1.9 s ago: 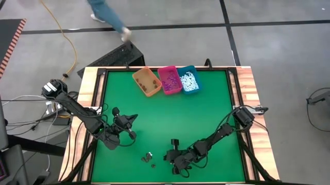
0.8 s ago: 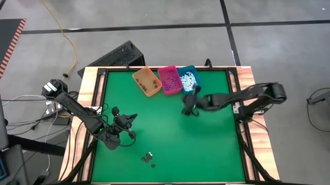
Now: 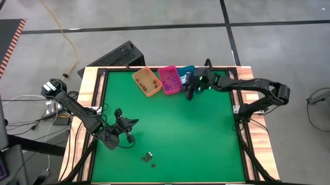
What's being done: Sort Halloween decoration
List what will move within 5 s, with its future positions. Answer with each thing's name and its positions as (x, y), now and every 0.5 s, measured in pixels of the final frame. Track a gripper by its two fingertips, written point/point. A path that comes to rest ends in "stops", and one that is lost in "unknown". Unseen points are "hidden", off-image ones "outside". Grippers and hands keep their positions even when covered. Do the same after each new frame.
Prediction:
small white bone decoration: (151, 154) (151, 154) (151, 154) hidden hidden hidden (182, 79) (184, 79) (186, 79) stops
small black decoration: (147, 155) (147, 155) (147, 154) (142, 151) stops
small black decoration: (150, 158) (150, 158) (149, 156) (146, 151) stops
robot's left gripper: (139, 119)/(139, 119) (138, 124)/(138, 124) (138, 126)/(138, 126) (137, 127)/(137, 127) (136, 125)/(136, 125) (136, 125)/(136, 125) (136, 123)/(136, 123) (136, 124)/(136, 124) stops
robot's right gripper: (180, 88)/(181, 85) (161, 141)/(161, 136) (150, 158)/(148, 151) (148, 149)/(147, 145) (147, 146)/(147, 146) (152, 130)/(152, 130) (176, 87)/(176, 87) (186, 78)/(187, 76) (168, 103)/(169, 98) (149, 143)/(149, 136) (138, 154)/(136, 147)

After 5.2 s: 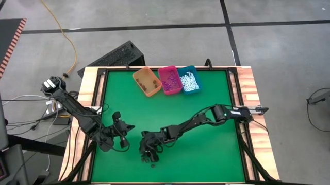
small black decoration: (141, 151) (140, 150) (139, 146) (139, 142) (139, 138) stops
small black decoration: (144, 153) (143, 151) (142, 146) (142, 145) hidden hidden hidden (155, 83) stops
robot's left gripper: (135, 126)/(135, 126) (135, 126)/(135, 126) (135, 126)/(135, 126) (135, 126)/(135, 126) (135, 125)/(135, 125) (135, 124)/(135, 124) (134, 124)/(134, 124) (127, 117)/(127, 117) stops
robot's right gripper: (141, 156)/(139, 149) (141, 150)/(139, 144) (143, 144)/(142, 142) (142, 140)/(142, 138) (142, 120)/(141, 119) (147, 85)/(147, 84) (145, 90)/(146, 84) (139, 131)/(137, 125) (138, 142)/(136, 134) (139, 140)/(138, 135) (137, 137)/(137, 135)

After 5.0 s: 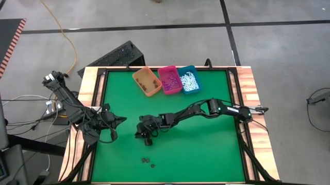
small black decoration: (137, 136) (136, 113) hidden hidden (151, 81) stops
small black decoration: (143, 160) (143, 160) (143, 160) (143, 160) (143, 160) (143, 160) (141, 162) (138, 165) stops
small black decoration: (147, 160) (147, 160) (147, 160) (147, 160) (147, 160) (147, 160) (147, 161) (148, 157) (150, 149) hidden (151, 149)
robot's right gripper: (137, 137)/(137, 135) (134, 114)/(134, 112) (140, 82)/(140, 80) (139, 95)/(140, 90) (149, 153)/(146, 146) (149, 166)/(146, 159) (147, 167)/(144, 160) (145, 157)/(144, 155) (140, 138)/(140, 137) (146, 158)/(145, 156) (157, 137)/(156, 136)

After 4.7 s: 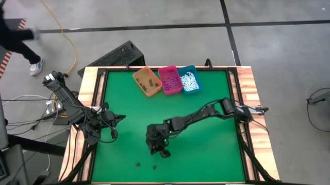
small black decoration: hidden (151, 149) (151, 149) (151, 149) (150, 149) (149, 143) (143, 119) (147, 98) (149, 85) stops
robot's right gripper: (150, 155)/(149, 153) (159, 143)/(158, 141) (156, 155)/(153, 148) (151, 153)/(148, 145) (150, 153)/(148, 147) (148, 150)/(147, 147) (140, 114)/(140, 111) (145, 87)/(147, 82) (146, 139)/(143, 133) (155, 169)/(151, 162) (155, 174)/(151, 166)

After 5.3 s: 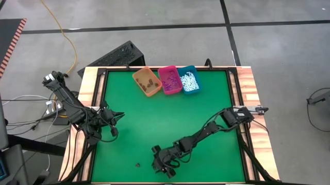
small black decoration: (138, 165) (138, 165) (138, 165) (138, 165) (138, 165) (138, 165) (138, 165) (140, 165) (139, 163) hidden (153, 162)
small black decoration: (155, 168) (154, 168) (152, 155) (143, 108) hidden (154, 88) stops
robot's right gripper: (156, 173)/(152, 166) (155, 174)/(153, 170) (151, 160)/(150, 158) (140, 102)/(141, 99) (144, 85)/(147, 78) (137, 147)/(135, 138) (136, 172)/(131, 163) (138, 169)/(133, 162) (136, 165)/(135, 163) (133, 157)/(133, 156) (139, 151)/(139, 151)

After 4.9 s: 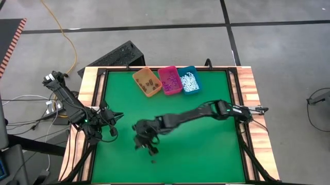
small black decoration: (153, 162) (154, 162) (155, 162) (154, 161) (154, 158) (153, 156) (143, 116) hidden hidden hidden hidden
robot's left gripper: (124, 114)/(124, 115) (124, 113)/(124, 114) (124, 113)/(124, 114) (124, 113)/(124, 114) (124, 113)/(124, 114) (124, 113)/(124, 114) (124, 112)/(124, 113) (124, 111)/(124, 112) (124, 111)/(124, 112) (122, 107)/(123, 109) (118, 101)/(118, 102)
robot's right gripper: (135, 149)/(135, 149) (153, 162)/(153, 161) (156, 167)/(152, 159) (154, 169)/(151, 162) (155, 165)/(154, 162) (151, 157)/(150, 155) (138, 120)/(138, 118) (142, 82)/(143, 80) (143, 80)/(146, 75) (155, 75)/(157, 67) (192, 85)/(192, 76)

